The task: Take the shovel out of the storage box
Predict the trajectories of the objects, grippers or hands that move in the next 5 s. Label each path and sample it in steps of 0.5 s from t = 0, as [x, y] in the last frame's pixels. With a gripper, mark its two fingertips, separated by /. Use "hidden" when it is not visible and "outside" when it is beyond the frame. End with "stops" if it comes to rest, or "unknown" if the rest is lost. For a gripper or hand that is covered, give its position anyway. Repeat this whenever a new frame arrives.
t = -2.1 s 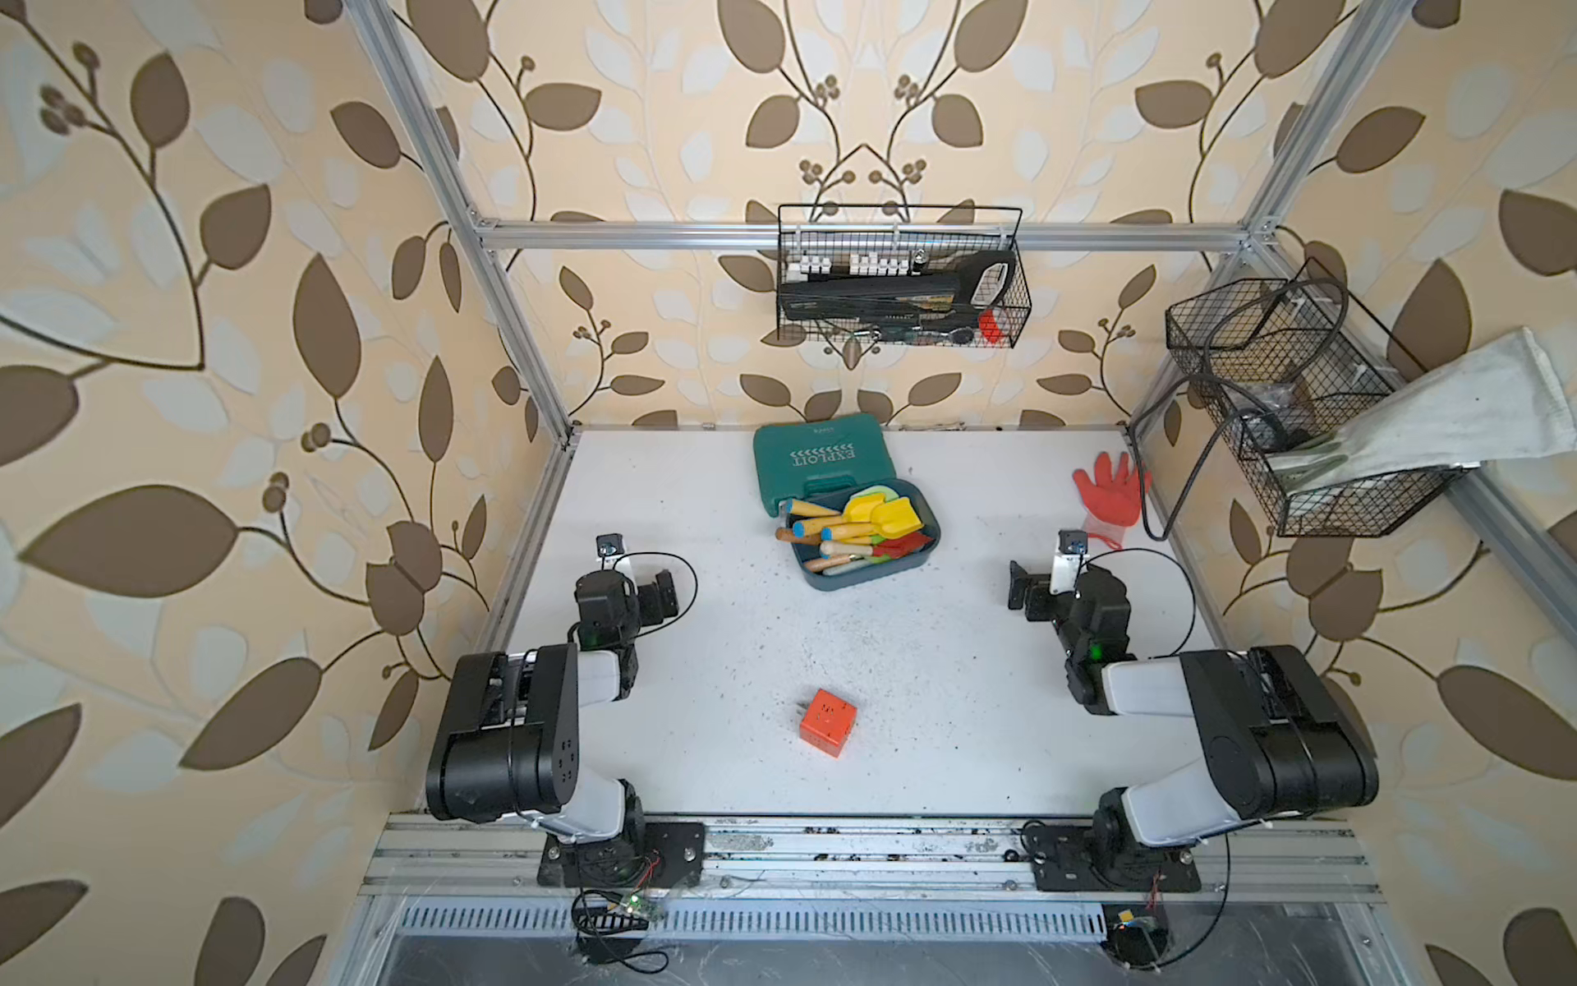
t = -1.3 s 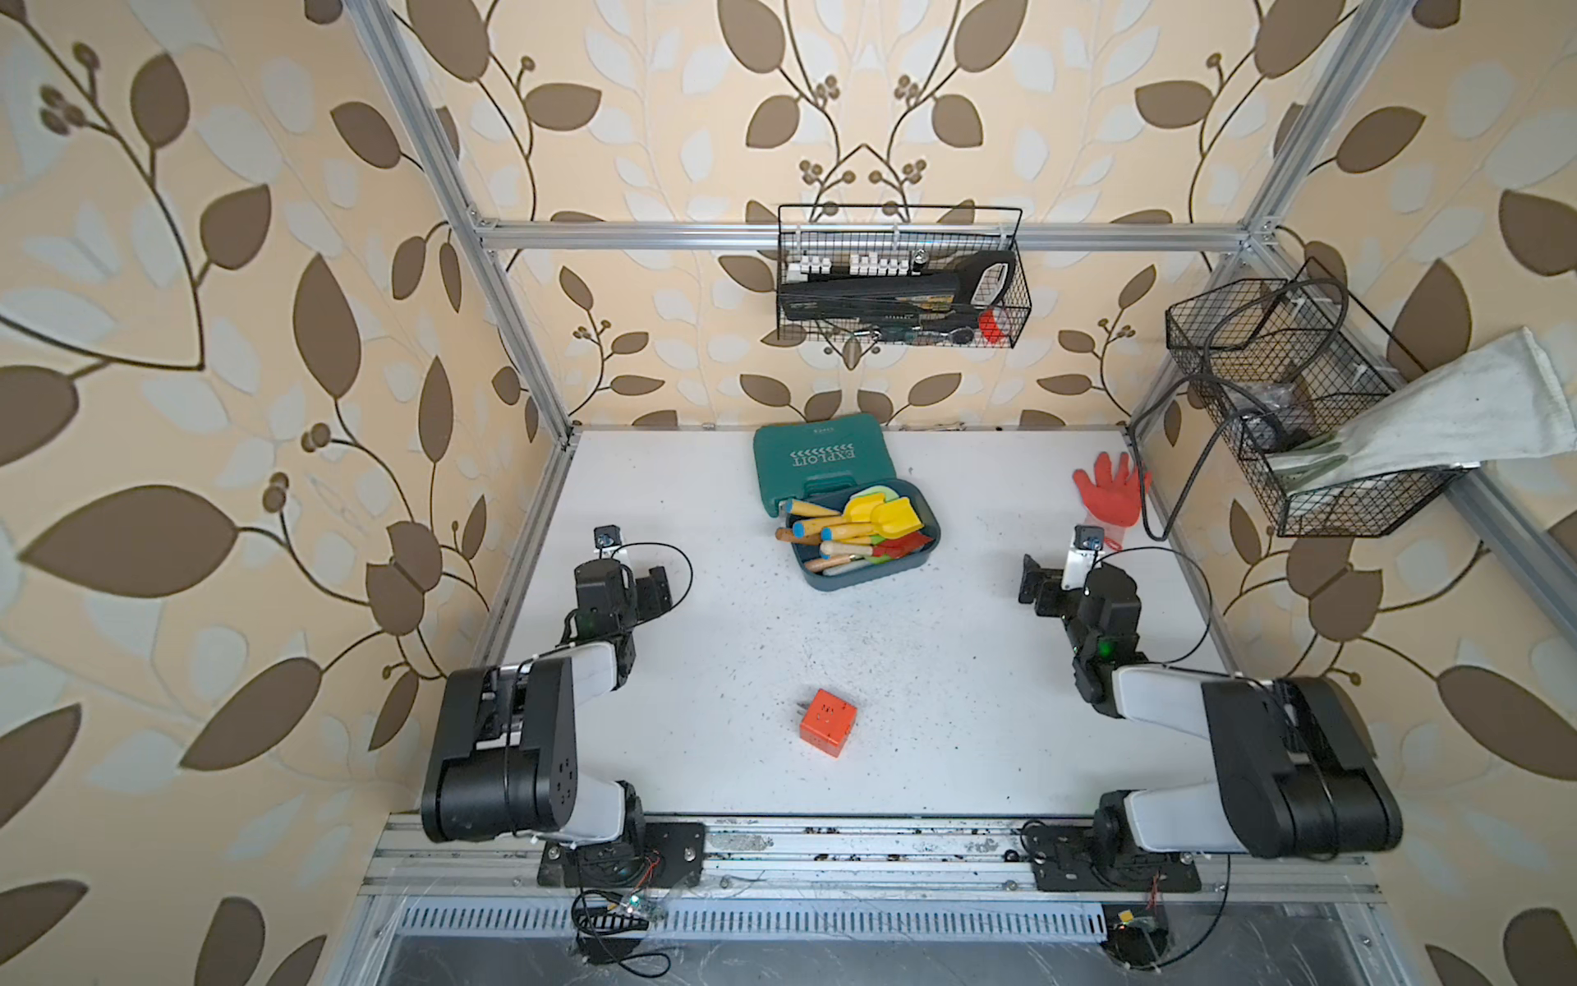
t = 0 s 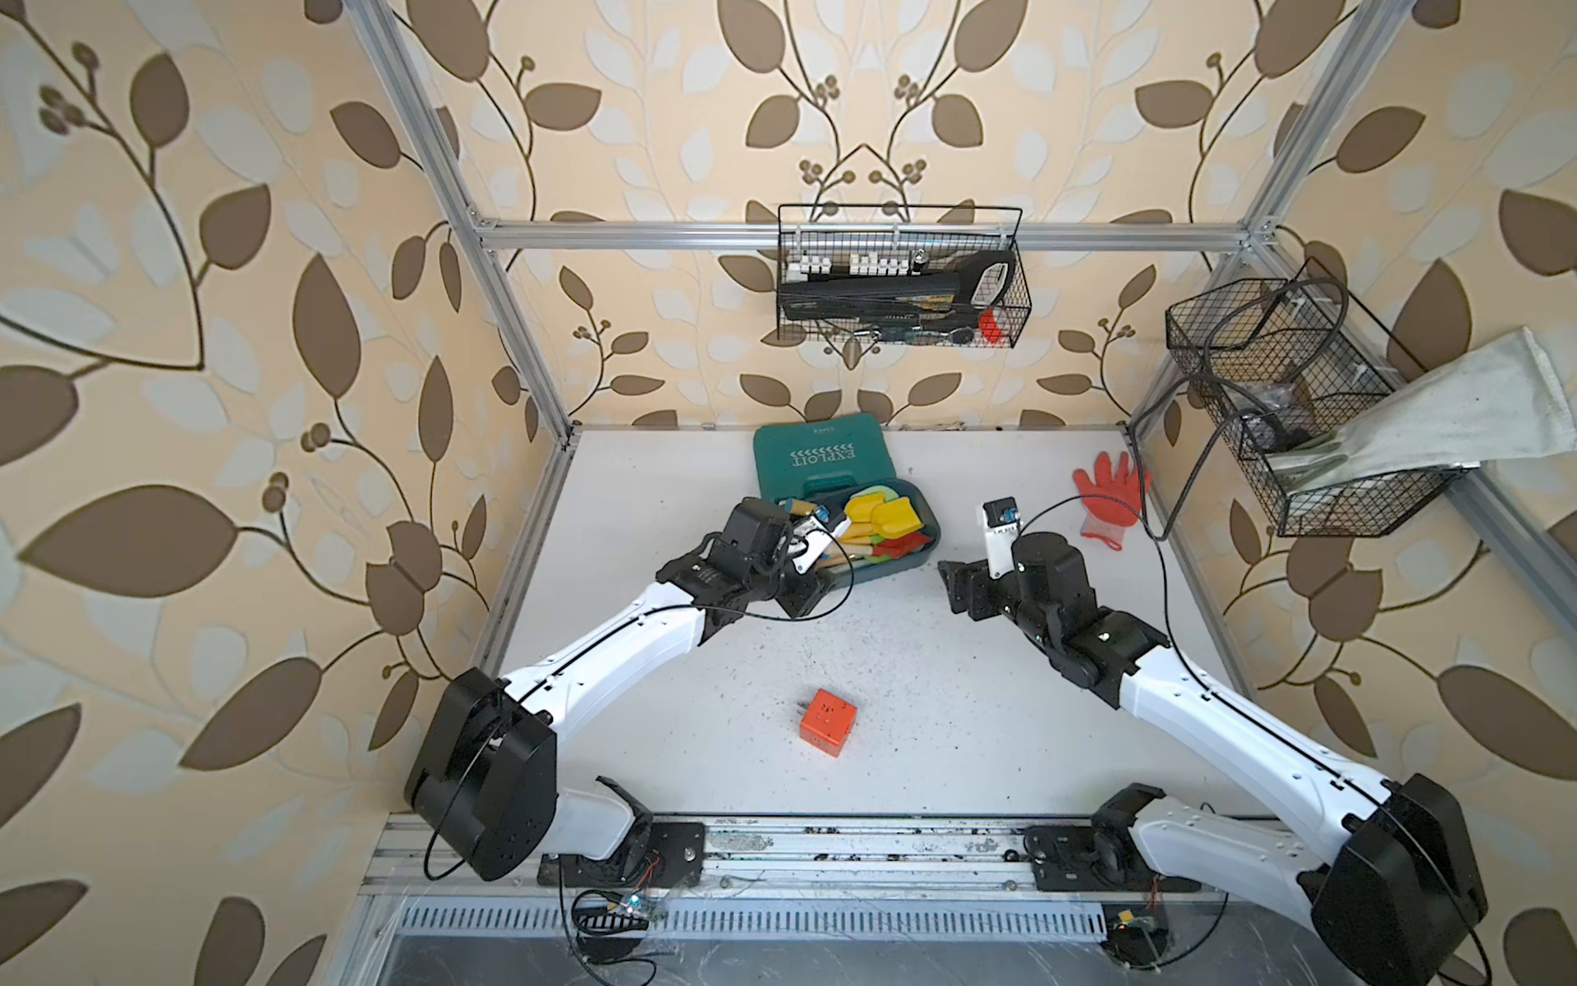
left gripper: [825, 582]/[811, 604] [838, 564]/[818, 587] [845, 555]/[825, 575] stops
right gripper: [939, 564]/[951, 599] [944, 564]/[959, 599] [944, 564]/[959, 599] [948, 564]/[963, 599] [950, 563]/[965, 597] [951, 562]/[966, 597] [951, 562]/[966, 597] [951, 562]/[966, 597] [938, 564]/[956, 594] [921, 564]/[944, 591] [898, 562]/[920, 591]

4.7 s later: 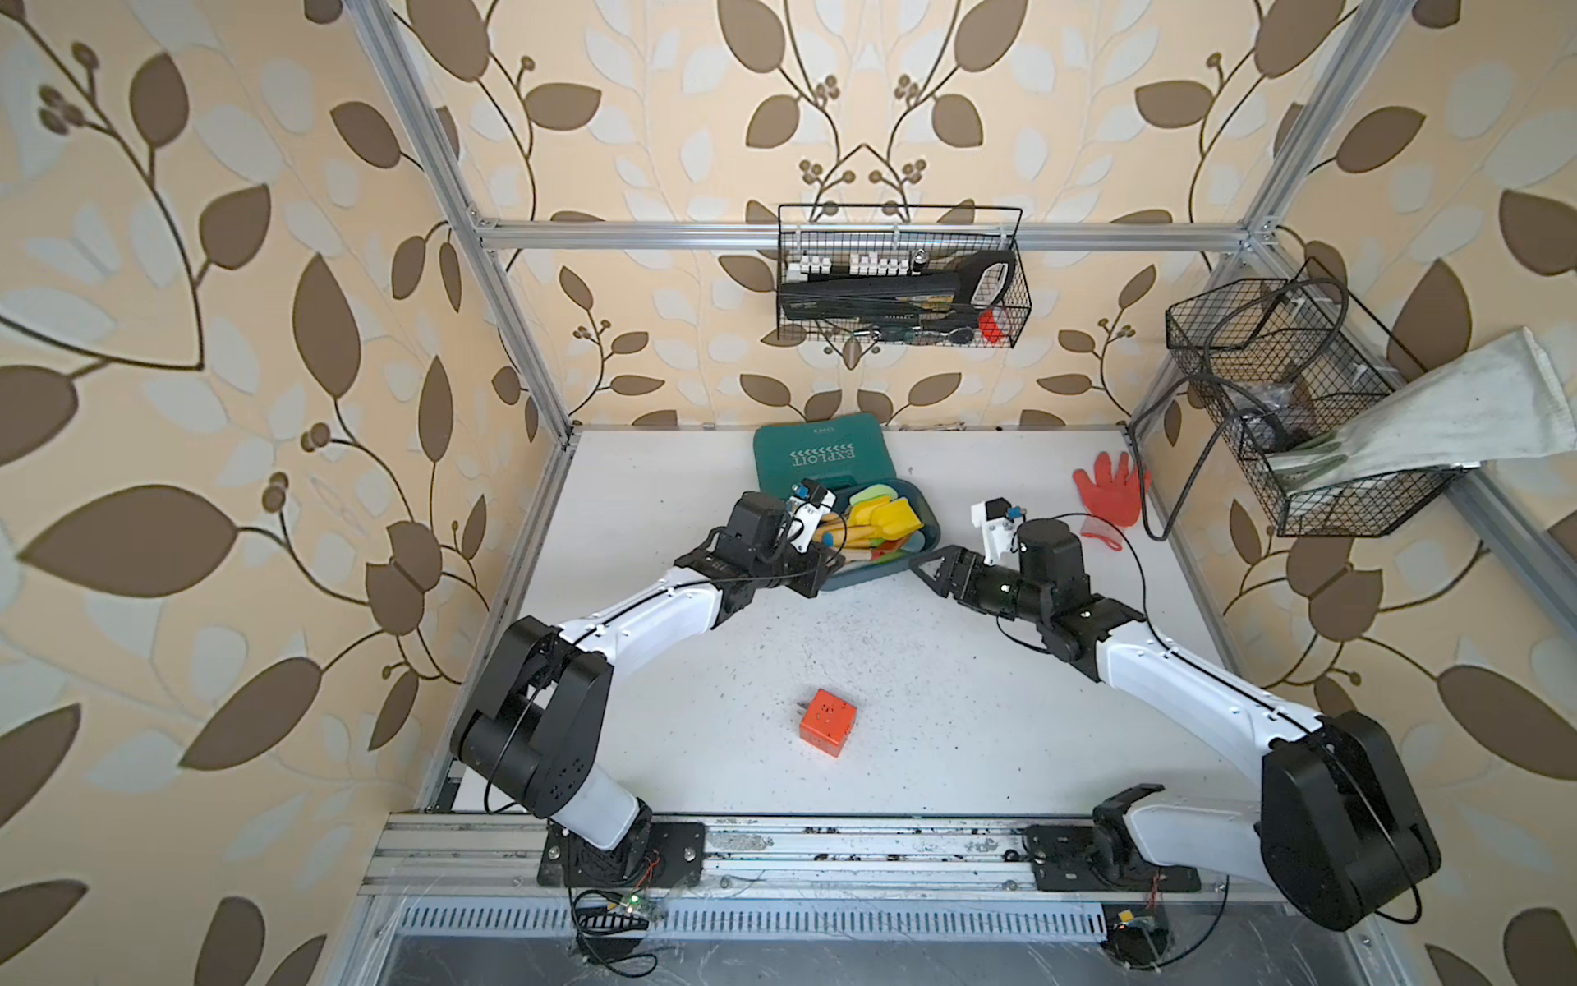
red shovel with wooden handle: [865, 550] [875, 547] [875, 549] [875, 548] [877, 528] [887, 518] [963, 486] [988, 512] [985, 527] [970, 534] [966, 537]
left gripper: [835, 557]/[828, 569] [838, 557]/[830, 569] [839, 557]/[832, 569] [840, 557]/[833, 569] [838, 555]/[829, 577] [845, 552]/[828, 582] [828, 564]/[816, 594] [814, 564]/[805, 596] stops
right gripper: [914, 564]/[939, 589] [887, 560]/[907, 592] [874, 555]/[892, 586] [865, 549]/[879, 572] [865, 541]/[873, 555] [872, 537]/[880, 550] [951, 508]/[956, 520] [981, 531]/[993, 538] [981, 541]/[997, 545] [967, 544]/[989, 546] [955, 553]/[973, 563]

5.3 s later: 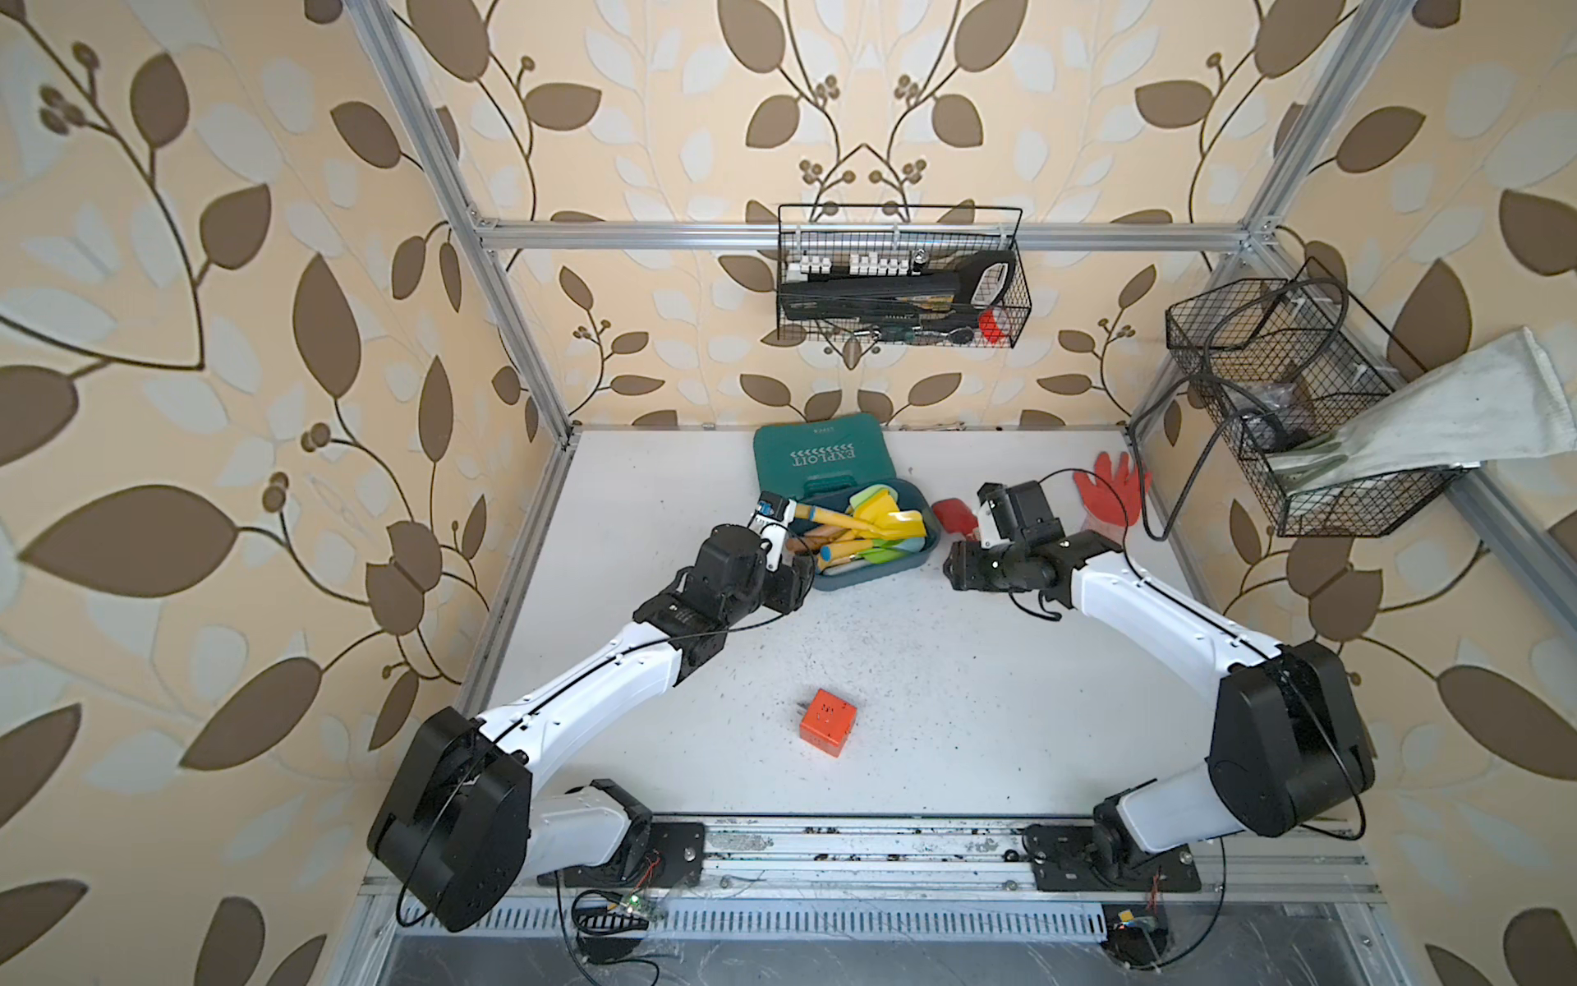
left gripper: [813, 557]/[803, 589] [833, 557]/[818, 584] [843, 552]/[826, 577] [846, 552]/[829, 576] [849, 552]/[832, 573] [851, 553]/[837, 571] [852, 554]/[842, 568] [850, 556]/[841, 568] [846, 559]/[839, 569] [839, 558]/[832, 569] [832, 559]/[828, 571]

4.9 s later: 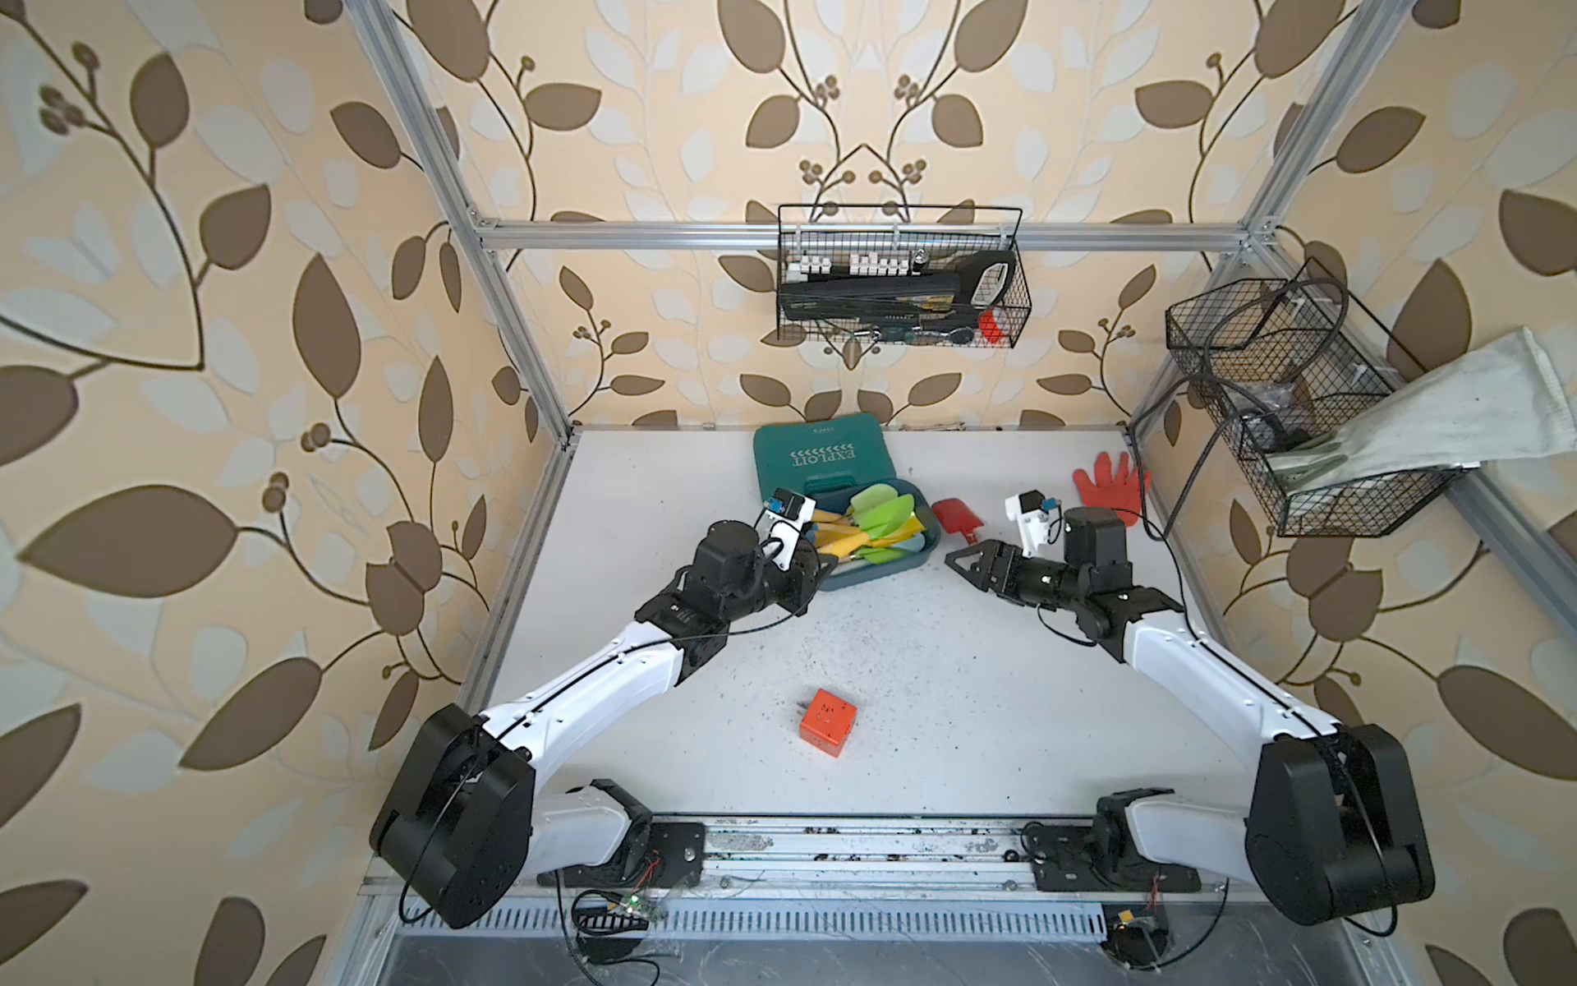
green trowel with yellow handle: [875, 537] [892, 532] [897, 523] [899, 525] [897, 523] [892, 513] [941, 505] [993, 507] [1022, 515] [1006, 525] [1000, 523]
left gripper: [830, 557]/[825, 569] [840, 564]/[840, 577] [840, 560]/[843, 572] [842, 562]/[845, 574] [843, 562]/[847, 576] [840, 560]/[857, 584] [842, 580]/[874, 590] [843, 573]/[870, 585] stops
right gripper: [944, 557]/[968, 582] [914, 562]/[944, 592] [897, 572]/[931, 601] [881, 562]/[907, 595] [869, 546]/[888, 574] [865, 540]/[878, 556] [926, 536]/[934, 549] [981, 527]/[992, 535] [1011, 524]/[1026, 529] [999, 535]/[1017, 537] [990, 536]/[1012, 538]

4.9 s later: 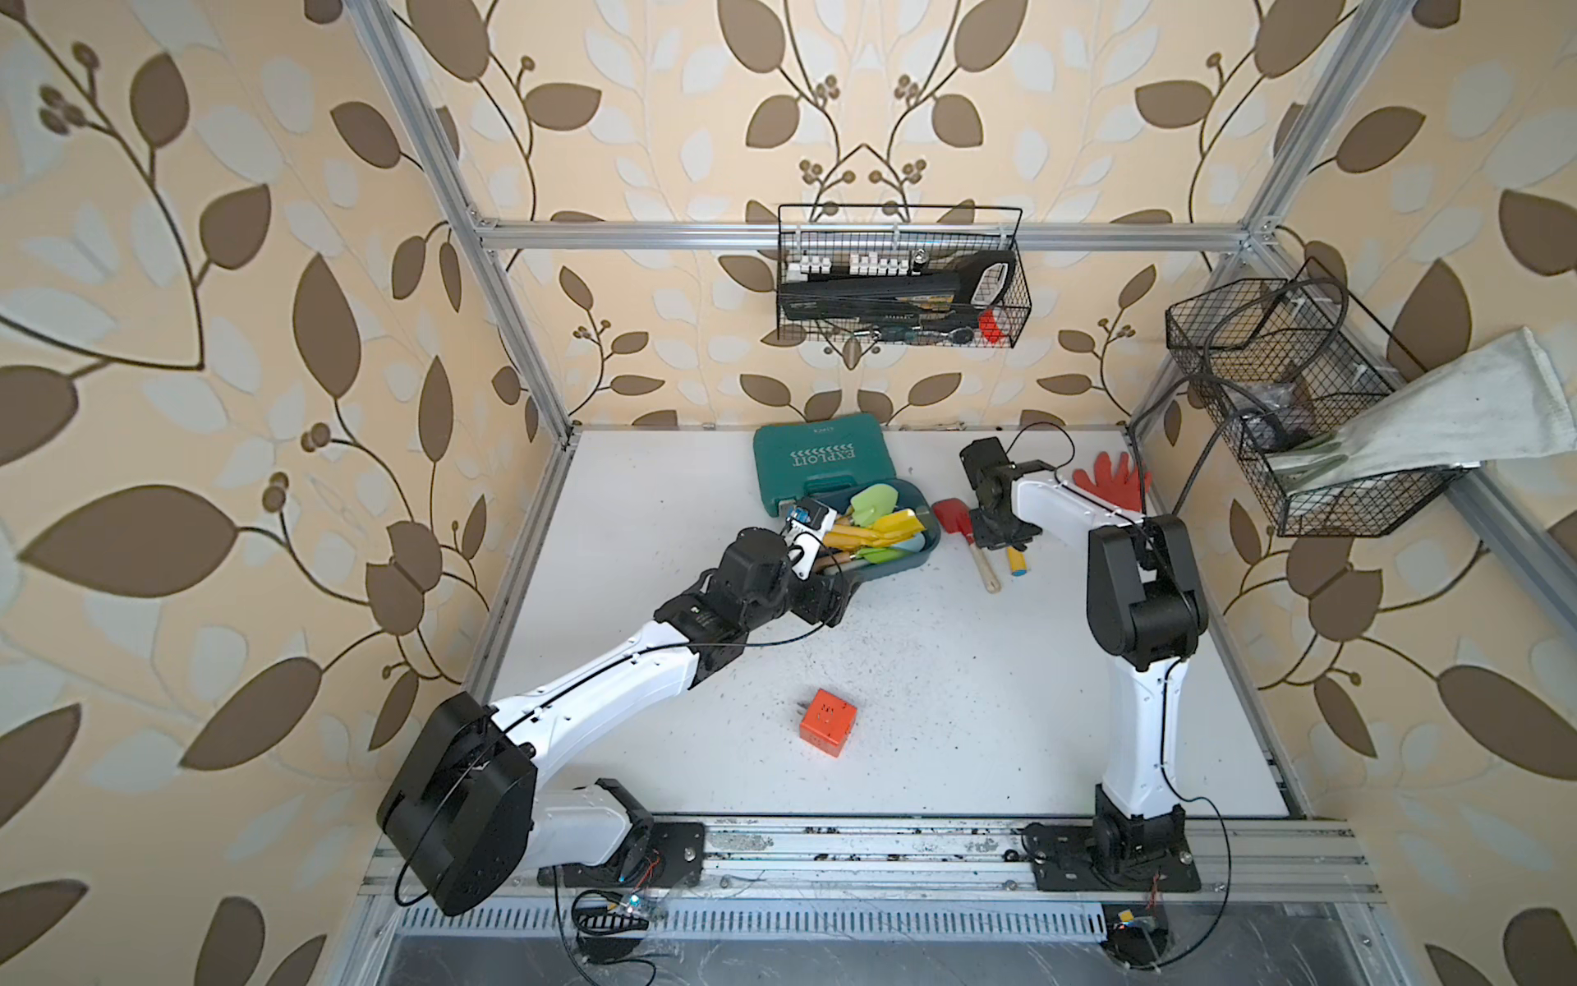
left gripper: [843, 564]/[865, 579] [843, 562]/[862, 577] [838, 555]/[853, 574] [853, 550]/[844, 571] [853, 544]/[831, 567] [840, 535]/[814, 560] [840, 540]/[815, 563] [842, 542]/[820, 563] [843, 542]/[824, 559] [843, 539]/[827, 553] [842, 535]/[830, 547]
right gripper: [993, 535]/[1013, 537] [976, 540]/[1008, 540] [959, 552]/[966, 579] [964, 552]/[973, 578] [971, 552]/[983, 577] stops

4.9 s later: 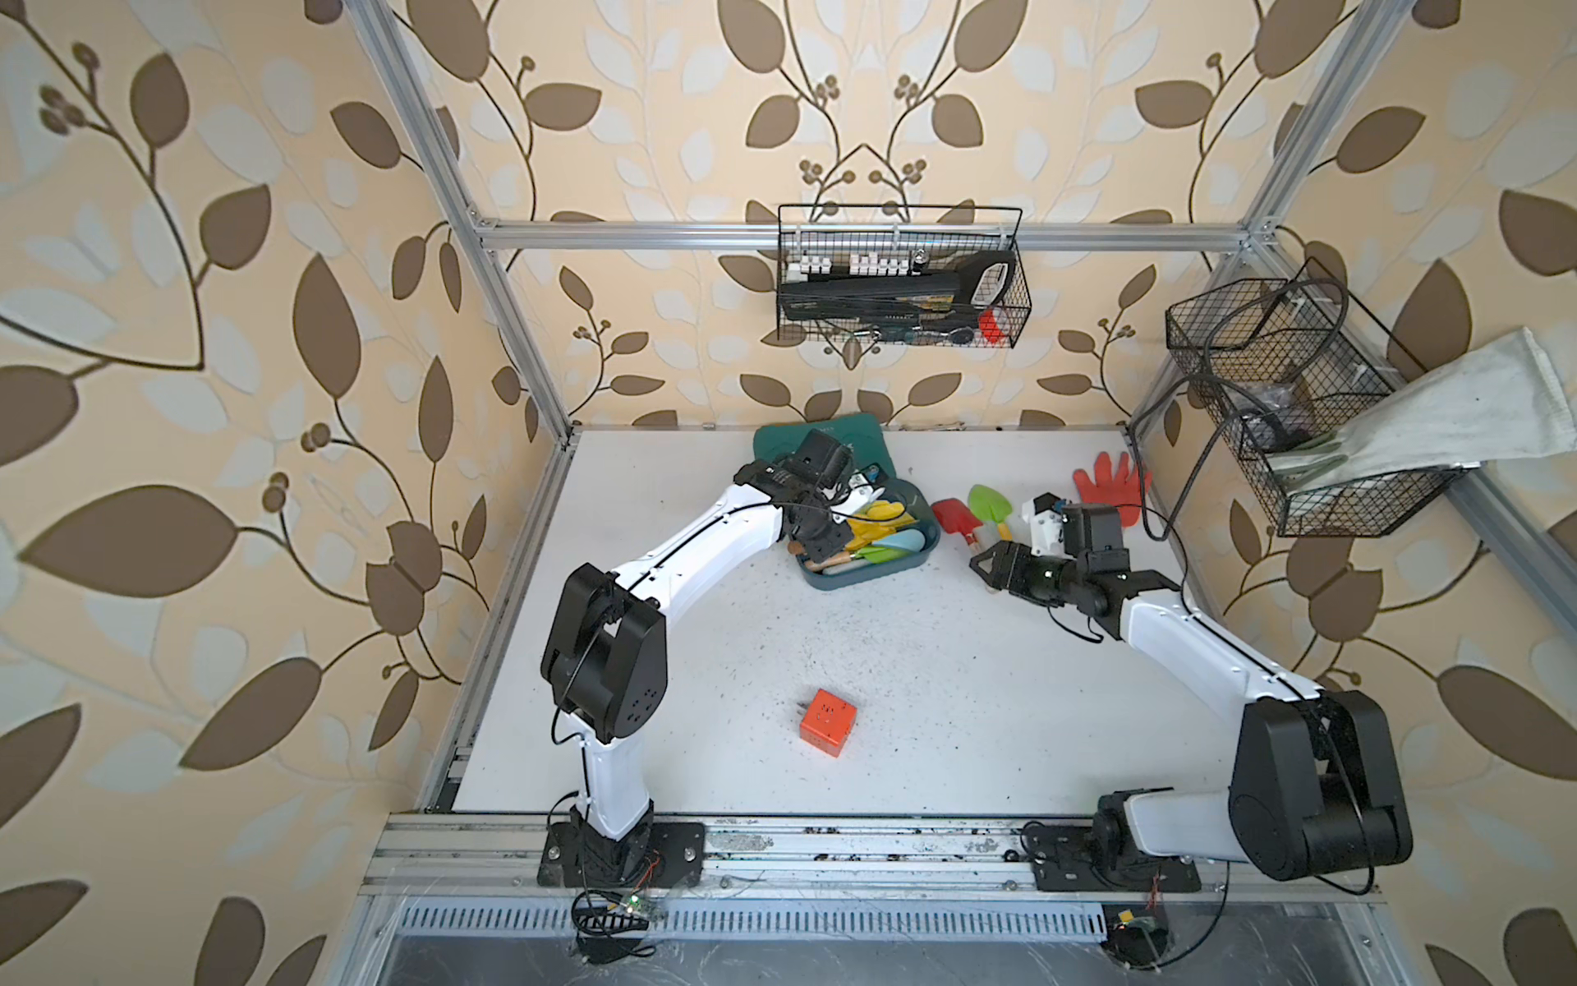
yellow scoop shovel: [865, 520] [865, 521] [865, 522] [867, 522] [875, 528] [877, 527] [892, 526] [908, 529] [914, 531] [918, 525] [943, 523]
left gripper: [843, 535]/[830, 547] [841, 534]/[829, 546] [838, 532]/[826, 544] [829, 533]/[819, 546] [822, 550]/[813, 564] [822, 559]/[818, 572] [839, 559]/[841, 573] [851, 565]/[857, 579] [854, 566]/[864, 583] [849, 565]/[870, 588] [842, 588]/[873, 595]
right gripper: [971, 560]/[991, 579] [971, 560]/[991, 579] [971, 560]/[991, 579] [971, 560]/[991, 579] [972, 558]/[993, 579] [959, 553]/[986, 580] [921, 564]/[953, 595] [905, 560]/[933, 592] [890, 550]/[911, 579] [889, 542]/[903, 560] [922, 544]/[932, 560]

